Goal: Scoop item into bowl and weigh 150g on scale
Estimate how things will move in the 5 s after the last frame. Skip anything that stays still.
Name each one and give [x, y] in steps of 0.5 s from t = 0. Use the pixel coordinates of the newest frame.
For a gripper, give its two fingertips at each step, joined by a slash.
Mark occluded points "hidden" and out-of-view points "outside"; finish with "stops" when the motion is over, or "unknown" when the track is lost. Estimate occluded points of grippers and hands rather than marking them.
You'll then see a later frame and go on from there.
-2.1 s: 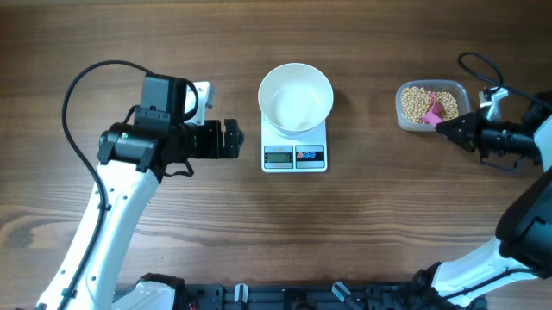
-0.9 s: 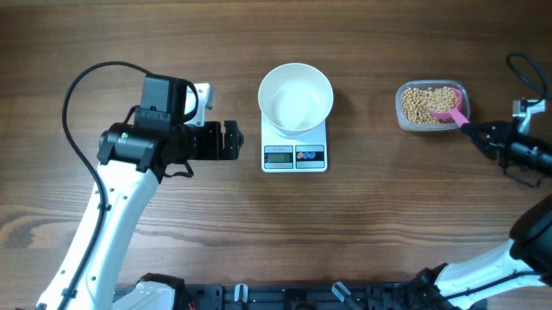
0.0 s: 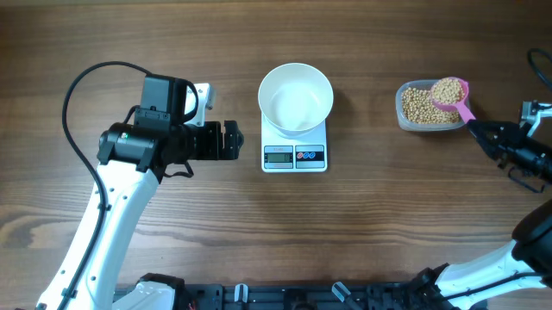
pink measuring scoop: [452, 96] [418, 85] [353, 77] [310, 84] [303, 89] [302, 84] [312, 71] [381, 66] [457, 78] [457, 88] [448, 97]
robot's right gripper: [468, 123]/[468, 124] [436, 112]/[436, 112] [376, 101]/[376, 101] [336, 100]/[336, 100] [327, 103]/[327, 103] [325, 108]/[325, 108] [322, 104]/[322, 104] [425, 92]/[425, 92] [469, 103]/[469, 102] [456, 123]/[456, 123] [447, 128]/[447, 128]

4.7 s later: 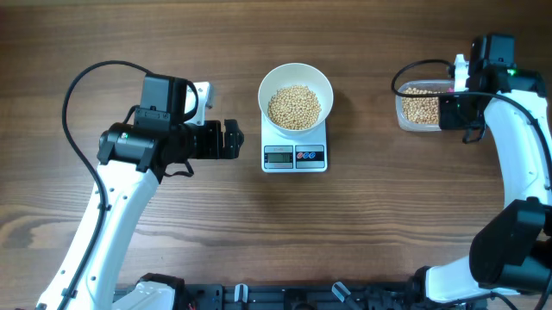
pink measuring scoop: [455, 93] [442, 99] [432, 102] [430, 108] [429, 109] [429, 109] [430, 108] [432, 105] [430, 102] [411, 98] [392, 94]
robot's right gripper: [455, 120]/[456, 120] [438, 127]/[439, 127] [425, 128]/[425, 128] [429, 124]/[430, 124] [427, 123]/[427, 123] [435, 125]/[435, 125] [436, 126]/[437, 126] [440, 128]/[441, 128] [448, 127]/[448, 127] [445, 126]/[445, 127] [411, 121]/[411, 121]

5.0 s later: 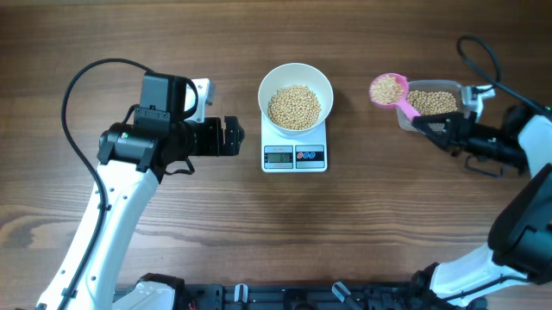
pink measuring scoop: [392, 94] [343, 88] [311, 87] [303, 93] [306, 84] [301, 74] [299, 71] [368, 82] [437, 92] [468, 97] [450, 100]
robot's right gripper: [411, 121]/[411, 121] [360, 105]/[360, 105] [330, 108]/[331, 108] [316, 115]/[317, 115] [323, 110]/[323, 110] [321, 107]/[322, 107] [318, 107]/[318, 107] [384, 87]/[385, 87] [452, 121]/[452, 121] [460, 119]/[461, 119] [451, 128]/[451, 128]

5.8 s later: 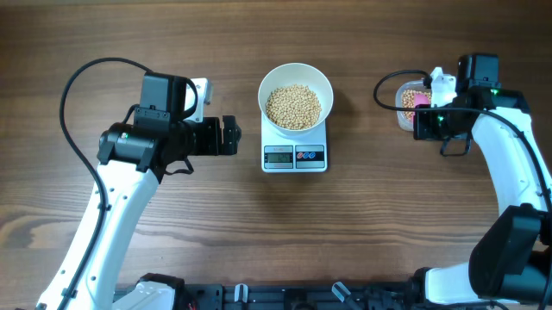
pink measuring scoop: [422, 105] [425, 111] [430, 110] [444, 103] [448, 89] [404, 72] [354, 70] [317, 80] [301, 82] [305, 77] [307, 82]
robot's right gripper: [417, 128]/[417, 128] [427, 128]/[427, 128] [436, 131]/[436, 131] [455, 127]/[456, 127] [460, 120]/[460, 120] [426, 108]/[426, 108] [348, 85]/[348, 85] [329, 102]/[330, 102] [321, 106]/[322, 106] [326, 102]/[326, 102] [327, 106]/[328, 106]

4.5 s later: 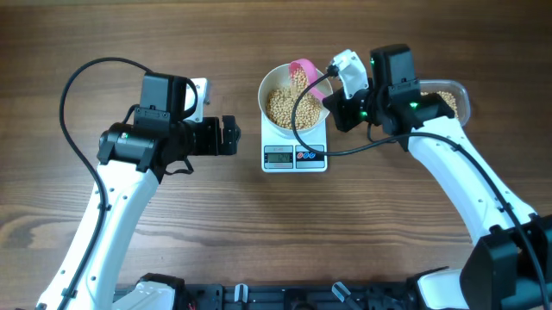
pink measuring scoop: [305, 77] [307, 82] [309, 84] [309, 84] [308, 82] [305, 78] [310, 73] [316, 68] [320, 67] [321, 68] [317, 73]
robot's right gripper: [326, 102]/[326, 102] [327, 106]/[328, 106] [329, 108]/[329, 108] [328, 109]/[328, 108] [328, 108]/[328, 108] [325, 104]/[325, 104] [331, 98]/[331, 98] [338, 92]/[338, 92] [337, 92]/[338, 92] [337, 93]/[338, 93] [336, 98]/[337, 98]

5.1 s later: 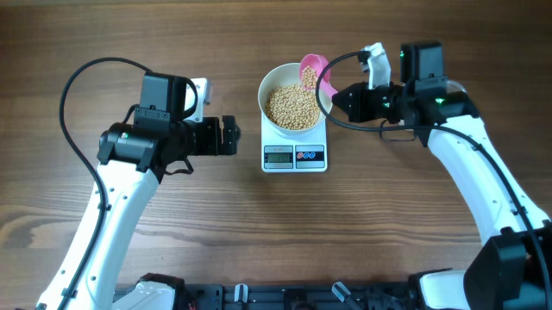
pink measuring scoop: [317, 74] [309, 77] [306, 80] [306, 82] [306, 82] [308, 82] [306, 82] [306, 88] [305, 90] [302, 87] [300, 85]
robot's right gripper: [334, 99]/[334, 99] [325, 102]/[325, 102] [326, 105]/[326, 105] [327, 105]/[327, 105] [325, 106]/[325, 106] [326, 106]/[327, 106] [327, 108]/[327, 108] [326, 108]/[327, 108] [324, 113]/[324, 112] [323, 108]/[324, 108] [321, 106]/[321, 106]

